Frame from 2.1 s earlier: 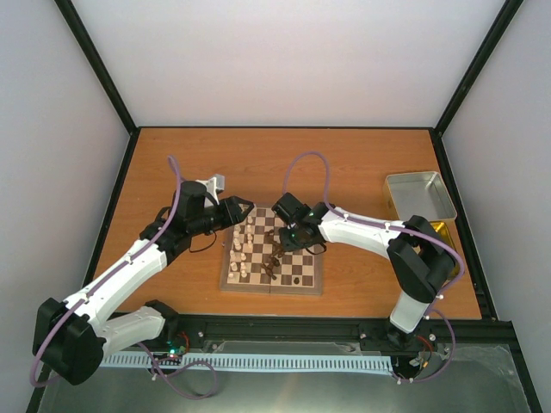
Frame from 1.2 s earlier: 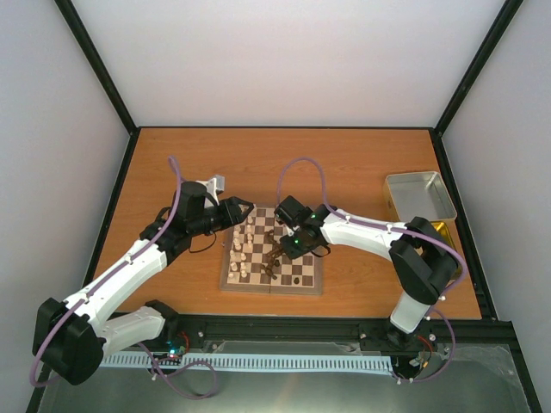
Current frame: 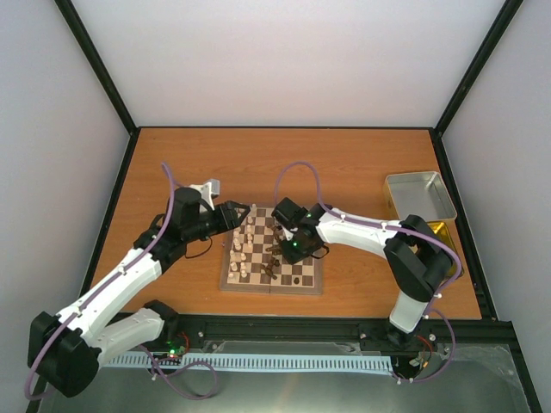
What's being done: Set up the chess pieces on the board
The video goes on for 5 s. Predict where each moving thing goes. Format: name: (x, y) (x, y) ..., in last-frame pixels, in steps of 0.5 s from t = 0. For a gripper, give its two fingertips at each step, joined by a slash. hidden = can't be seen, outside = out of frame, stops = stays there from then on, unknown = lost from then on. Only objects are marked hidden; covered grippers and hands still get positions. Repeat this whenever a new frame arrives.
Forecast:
dark pawn: (277, 237) (283, 240) (280, 242) (273, 227) (268, 223) (267, 224) (267, 222) (267, 215) (267, 210) stops
robot's left gripper: (237, 213)/(249, 209) (233, 218)/(245, 214) (241, 219)/(253, 216) (260, 227)/(267, 218) (266, 225)/(270, 217) (268, 224)/(270, 219) (268, 220)/(269, 218) (268, 214)/(268, 211) (267, 209)/(266, 205) stops
robot's right gripper: (291, 257)/(294, 256) (287, 259)/(290, 259) (280, 245)/(282, 245) (270, 224)/(272, 223) (269, 223)/(271, 221) (267, 227)/(269, 225) (265, 226)/(272, 220) (271, 218)/(281, 218) (267, 208)/(271, 209) stops

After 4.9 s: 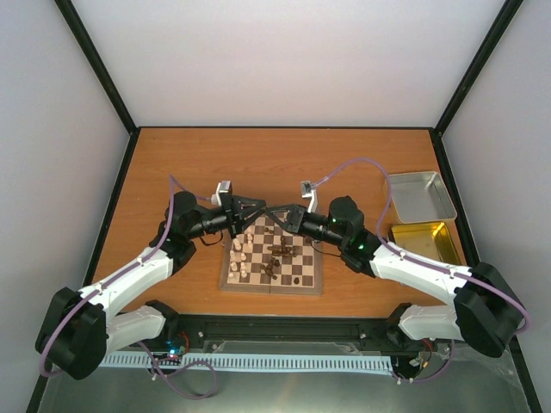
dark pawn: (265, 210) (276, 209) hidden hidden (298, 231) (298, 231) (298, 231) (298, 231) (298, 231) hidden hidden
robot's left gripper: (266, 208)/(266, 204) (255, 217)/(258, 203) (208, 198)/(229, 190) (191, 201)/(217, 196) (187, 202)/(214, 197) (187, 203)/(214, 197) (184, 202)/(211, 196) (186, 202)/(213, 196) (188, 204)/(215, 197) (213, 217)/(235, 210) (251, 223)/(264, 215)
robot's right gripper: (266, 211)/(267, 212) (273, 209)/(275, 209) (299, 226)/(302, 226) (296, 228)/(299, 227) (297, 233)/(299, 232) (291, 230)/(300, 226) (263, 226)/(274, 220) (264, 234)/(272, 229) (267, 231)/(270, 229) (272, 230)/(275, 228) (263, 225)/(264, 223)

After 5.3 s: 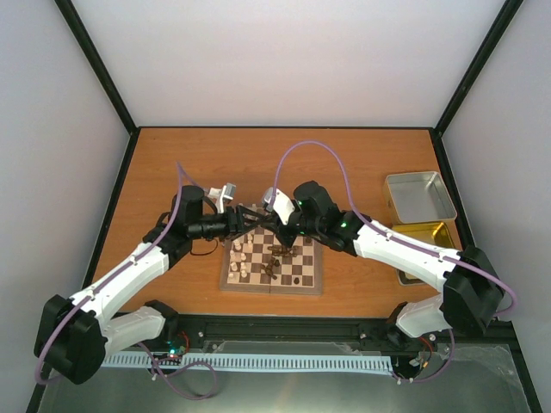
dark pawn: (262, 222) (262, 222) (263, 216) (262, 208) (260, 204) (262, 207) (266, 211) hidden hidden hidden (299, 241)
robot's left gripper: (257, 224)/(264, 218) (261, 222)/(264, 219) (262, 219)/(263, 218) (262, 208)/(262, 205) (259, 202)/(259, 199) (259, 204)/(259, 200) (245, 214)/(253, 203) (202, 198)/(223, 194) (197, 197)/(220, 193) stops
robot's right gripper: (261, 224)/(263, 222) (261, 225)/(262, 223) (258, 226)/(271, 213) (261, 206)/(271, 206) (262, 204)/(264, 205) (259, 206)/(260, 206) (274, 212)/(276, 212) (299, 241)/(302, 240) (295, 238)/(298, 236) (295, 242)/(301, 238) (291, 238)/(300, 233)

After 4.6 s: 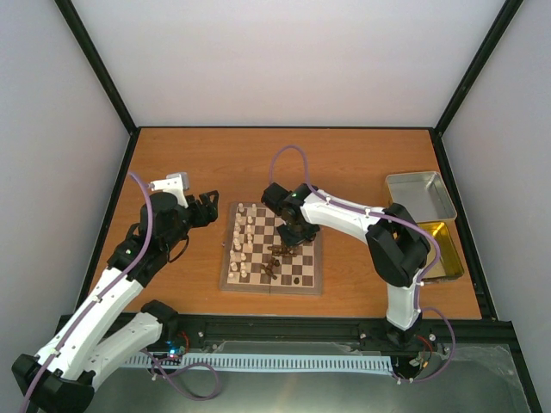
tall dark chess piece: (276, 249) (276, 249) (276, 249) (276, 249) (275, 248) (274, 245) (272, 243) (271, 243) (272, 241) (273, 237) (272, 223)
dark bishop: (290, 251) (290, 251) (290, 251) (289, 251) (288, 254) (288, 257) (296, 263) (308, 275) stops
robot's left gripper: (193, 197)/(217, 193) (192, 197)/(215, 193) (188, 197)/(212, 193) (188, 198)/(212, 193) (205, 207)/(227, 204) (240, 223)/(254, 223) (254, 244)/(266, 245) (261, 243)/(272, 244) (264, 243)/(271, 243) (265, 236)/(276, 238) (256, 225)/(267, 231)
robot's right gripper: (295, 242)/(302, 238) (288, 237)/(297, 232) (276, 237)/(286, 234) (279, 241)/(283, 240) (280, 237)/(284, 237) (276, 228)/(280, 229) (273, 227)/(277, 228) (273, 228)/(276, 230) (275, 229)/(278, 231) (272, 226)/(275, 228) (272, 213)/(275, 215)

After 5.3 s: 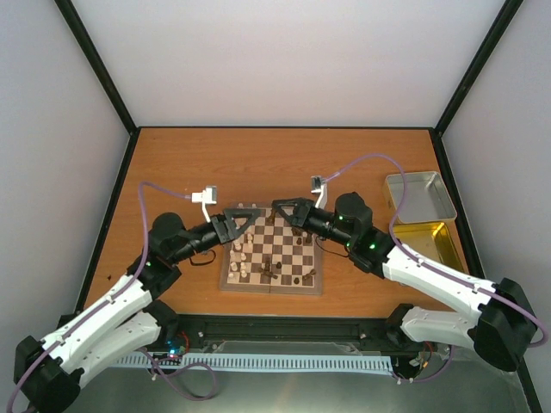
tall dark chess piece: (272, 215) (269, 206) (265, 205) (262, 208) (261, 209) (263, 206) (265, 207) (285, 219) (305, 231) (306, 240) (306, 244)
robot's left gripper: (254, 217)/(260, 213) (269, 220)/(262, 195) (270, 216)/(256, 187) (266, 208)/(256, 189) (264, 203)/(258, 191) (264, 203)/(259, 192) (264, 203)/(263, 200) (247, 199)/(248, 196) (235, 209)/(237, 207) stops
robot's right gripper: (274, 203)/(275, 205) (271, 193)/(273, 193) (266, 192)/(267, 193) (264, 196)/(264, 196) (266, 196)/(267, 196) (270, 194)/(271, 194) (270, 194)/(271, 195) (287, 202)/(290, 201) (303, 228)/(306, 227) (306, 240)/(309, 238) (302, 242)/(306, 239)

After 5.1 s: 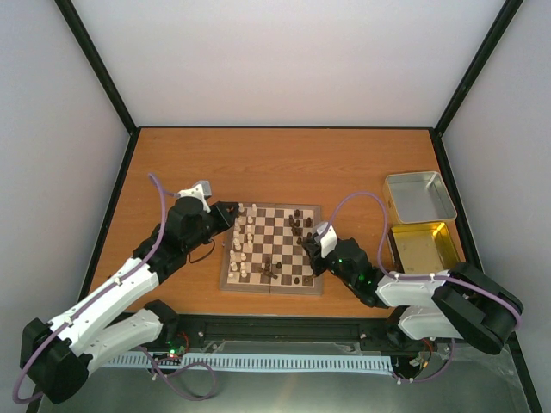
robot's right gripper: (301, 243)/(307, 239) (303, 240)/(317, 232) (306, 224)/(322, 223) (302, 241)/(317, 241) (302, 242)/(313, 242) (305, 242)/(311, 241) (307, 245)/(312, 245) (308, 246)/(314, 245) (305, 245)/(313, 244) (305, 246)/(313, 244) (299, 238)/(314, 237)

